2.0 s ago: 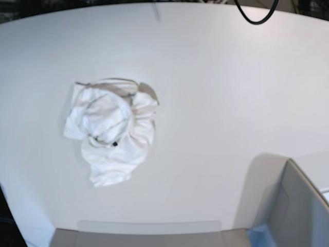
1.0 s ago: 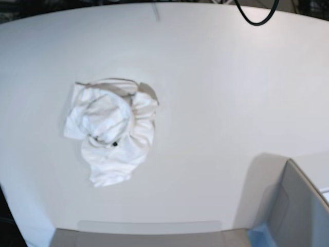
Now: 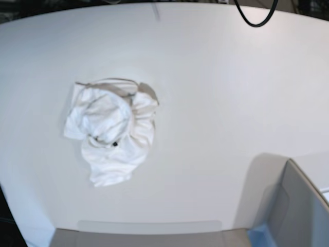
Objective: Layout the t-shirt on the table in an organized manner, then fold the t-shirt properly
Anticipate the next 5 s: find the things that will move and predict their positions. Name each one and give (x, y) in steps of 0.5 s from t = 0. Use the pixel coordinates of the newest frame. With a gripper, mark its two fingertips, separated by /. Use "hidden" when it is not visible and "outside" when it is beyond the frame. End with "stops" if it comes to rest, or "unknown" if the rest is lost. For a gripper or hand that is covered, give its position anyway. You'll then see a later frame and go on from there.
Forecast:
robot's left gripper: outside outside outside (251, 14)/(251, 14) (219, 54)/(218, 54) (210, 67)/(209, 66) (158, 76)/(151, 72) (128, 91)/(118, 83) (118, 107)/(108, 100) (134, 117)/(123, 113) (127, 109)/(117, 105)
robot's right gripper: outside outside outside (73, 18)/(73, 18) (63, 72)/(63, 72) (94, 89)/(88, 92) (80, 96)/(71, 99) (57, 78)/(48, 79) (46, 69)/(37, 69) (44, 67)/(35, 67) (43, 68)/(35, 67)

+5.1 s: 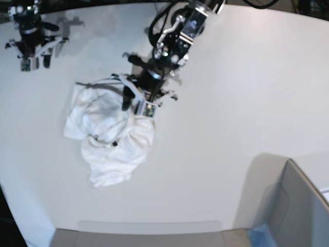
white printed t-shirt: (113, 129) (112, 130) (135, 131) (159, 132) (182, 134) (182, 134) (183, 134) (183, 134) (183, 134) (184, 130) (185, 127)
robot's left gripper: (127, 109)/(116, 106) (119, 118)/(118, 117) (146, 168)/(145, 167) (269, 175)/(268, 176) (269, 145)/(260, 149) (262, 124)/(254, 128) (265, 122)/(256, 125) (263, 122)/(254, 125) stops
robot's right gripper: (43, 67)/(35, 67) (43, 70)/(34, 70) (42, 75)/(33, 74) (39, 80)/(30, 80) (70, 98)/(61, 99) (72, 124)/(64, 123) (68, 143)/(61, 141) (83, 146)/(76, 144) (100, 148)/(94, 148) (94, 163)/(93, 163) (122, 123)/(122, 123)

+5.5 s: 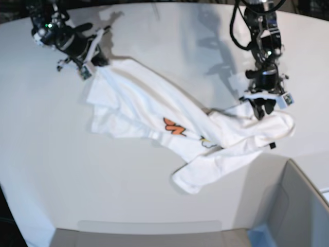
white printed t-shirt: (186, 123) (185, 125) (185, 125) (185, 125) (187, 126) (194, 126) (182, 132) (163, 154) (171, 195) (177, 186) (173, 149)
robot's left gripper: (260, 117)/(252, 121) (250, 119)/(242, 123) (256, 109)/(246, 112) (245, 111)/(232, 113) (246, 113)/(243, 113) (284, 106)/(283, 106) (301, 104)/(300, 105) (278, 180)/(277, 181) (303, 241)/(302, 242) (300, 173)/(299, 173) (281, 104)/(280, 104)
robot's right gripper: (102, 66)/(102, 66) (92, 74)/(92, 74) (92, 74)/(92, 74) (92, 74)/(92, 74) (91, 75)/(91, 75) (75, 113)/(75, 113) (59, 151)/(59, 151) (63, 201)/(63, 201) outside (53, 224)/(52, 224) (76, 114)/(75, 114)

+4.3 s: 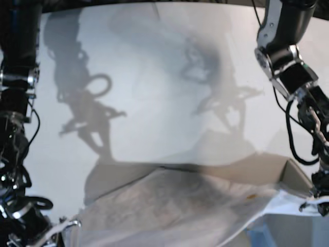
white printed t-shirt: (180, 210) (173, 157) (172, 137) (172, 119) (170, 130) (169, 174) (167, 214) (168, 210) (173, 182) (179, 152) (175, 130)
robot's left gripper: (316, 217)/(315, 218) (286, 122)/(285, 123) (278, 75)/(277, 76) (285, 52)/(283, 53) (267, 105)/(266, 105) (263, 225)/(262, 226) outside outside (273, 135)/(272, 136) (273, 96)/(272, 96) (269, 63)/(268, 63)
robot's right gripper: outside (79, 145)/(79, 145) (67, 85)/(66, 86) (63, 69)/(63, 69) (53, 115)/(52, 115) (60, 220)/(59, 220) outside outside (73, 178)/(73, 179) (73, 127)/(73, 127) (55, 88)/(55, 88)

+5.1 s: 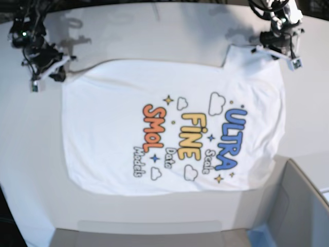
white printed t-shirt: (175, 125) (175, 123) (175, 123) (178, 130) (170, 146) (171, 147) stops
robot's left gripper: (269, 59)/(267, 59) (268, 50)/(266, 50) (269, 58)/(268, 58) (273, 83)/(272, 83) (277, 125)/(275, 126) (269, 141)/(268, 142) (260, 145)/(259, 146) (257, 154)/(256, 154) (262, 152)/(255, 155) (266, 161)/(258, 164) (263, 141)/(254, 143)
robot's right gripper: (59, 81)/(58, 81) (61, 77)/(61, 77) (62, 84)/(62, 84) (58, 107)/(58, 107) (50, 133)/(50, 132) (59, 139)/(58, 139) (59, 139)/(58, 139) (58, 140)/(57, 140) (58, 142)/(56, 142) (55, 150)/(45, 147) (53, 112)/(46, 108)

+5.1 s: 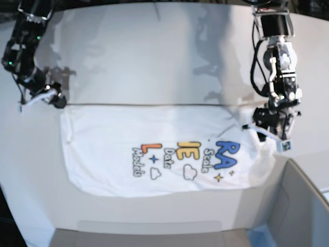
white printed t-shirt: (171, 148) (171, 148) (171, 148) (171, 148) (167, 143) (154, 112) (146, 93) stops
robot's left gripper: (263, 138)/(253, 140) (293, 124)/(283, 130) (277, 107)/(267, 112) (272, 116)/(264, 120) (267, 109)/(266, 109) (259, 72)/(257, 73) (256, 52)/(254, 52) (261, 50)/(249, 51) (289, 61)/(278, 64) (256, 133)/(243, 134) (252, 130)/(240, 127)
robot's right gripper: (59, 108)/(53, 104) (63, 120)/(57, 116) (67, 120)/(60, 116) (73, 123)/(67, 120) (66, 115)/(65, 114) (41, 81)/(39, 80) (37, 62)/(36, 62) (35, 72)/(29, 71) (8, 86)/(1, 83) (79, 119)/(71, 120) (93, 109)/(85, 110)

